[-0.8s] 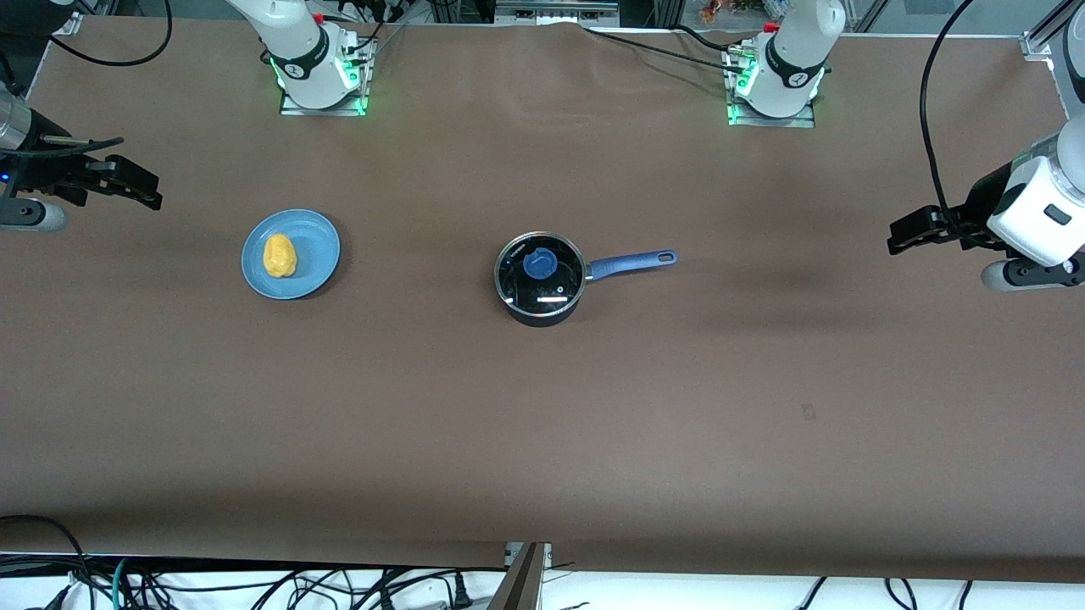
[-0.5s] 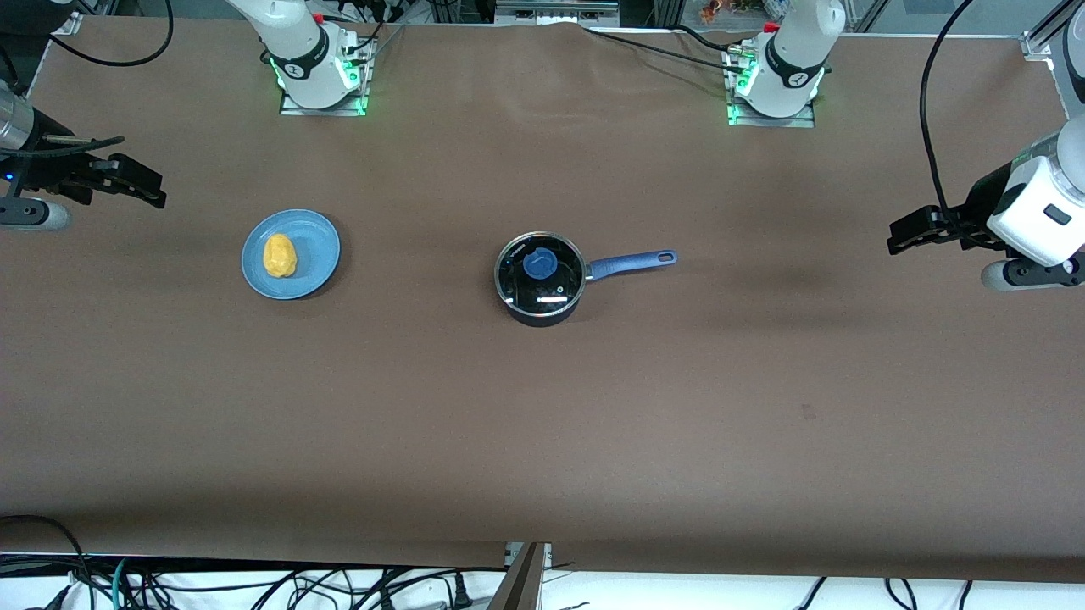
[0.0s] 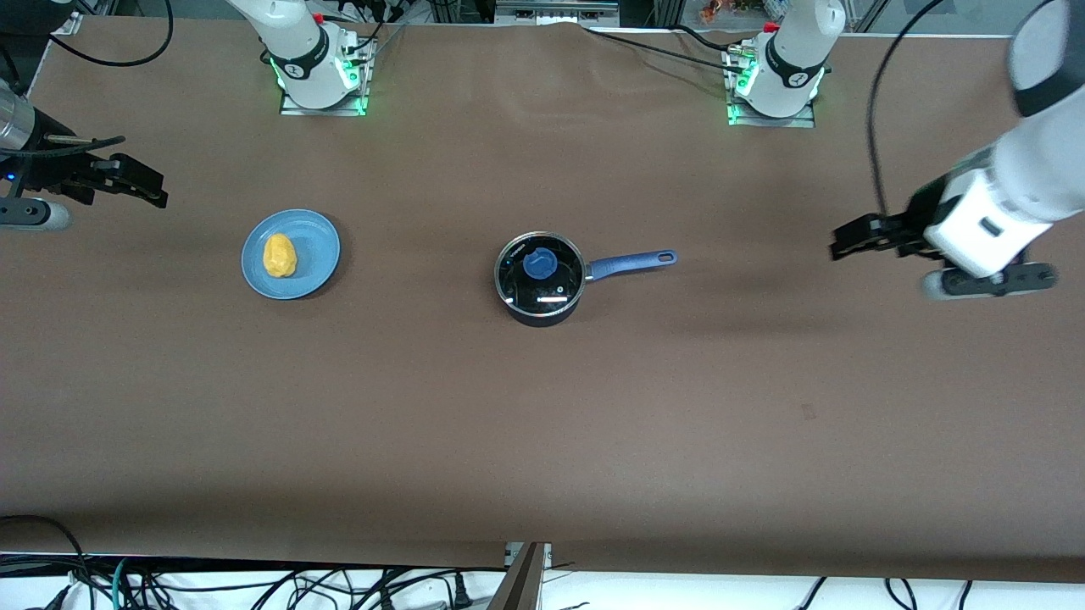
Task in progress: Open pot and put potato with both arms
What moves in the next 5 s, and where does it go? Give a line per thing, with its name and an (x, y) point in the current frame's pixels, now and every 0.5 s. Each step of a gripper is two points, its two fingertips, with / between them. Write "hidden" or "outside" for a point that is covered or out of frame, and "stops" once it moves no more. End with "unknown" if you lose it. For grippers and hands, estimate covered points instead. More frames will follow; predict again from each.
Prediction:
glass lid with blue knob: (541, 273) (541, 273) (541, 273) (541, 273) (541, 273) (541, 273) (541, 273) (595, 309) (762, 345) (812, 347) (829, 345)
robot's left gripper: (834, 253)/(895, 249) (628, 287)/(681, 278) (545, 285)/(592, 270) (530, 281)/(574, 263) (521, 274)/(564, 256) (525, 273)/(555, 259) (525, 274)/(555, 261) (577, 301)/(611, 291) (753, 341)/(789, 344) (803, 341)/(836, 348) (826, 339)/(858, 346)
robot's right gripper: (95, 199)/(163, 202) (105, 191)/(171, 194) (122, 198)/(185, 199) (119, 203)/(182, 203) (119, 202)/(182, 203) (119, 202)/(182, 202) (118, 200)/(180, 201) (163, 233)/(218, 233) (226, 247)/(273, 247) (258, 263)/(300, 261) (267, 265)/(295, 263)

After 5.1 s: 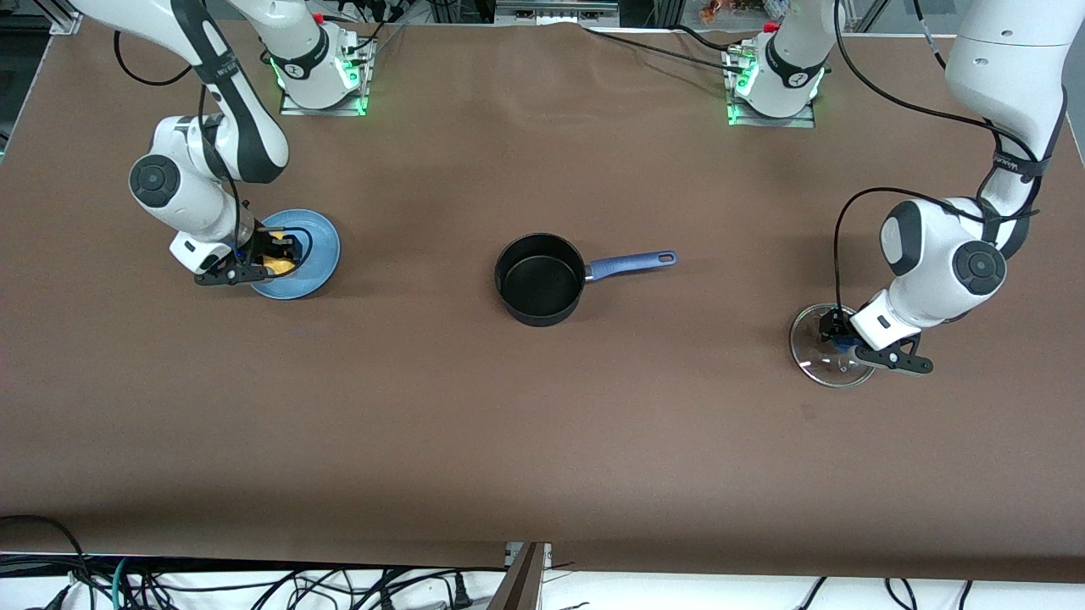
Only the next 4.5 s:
yellow potato: (280, 256) (304, 235) (428, 241) (525, 285) (537, 285) stops
robot's left gripper: (825, 338)/(861, 346) (845, 327)/(895, 336) (885, 268)/(944, 271) (899, 254)/(961, 255) stops
robot's right gripper: (265, 264)/(294, 261) (278, 242)/(312, 241) (416, 243)/(450, 247) (511, 287)/(542, 292) (525, 285)/(555, 289) (523, 286)/(552, 289) (511, 284)/(557, 289) (418, 270)/(473, 280) (248, 255)/(312, 260) (128, 241)/(192, 243)

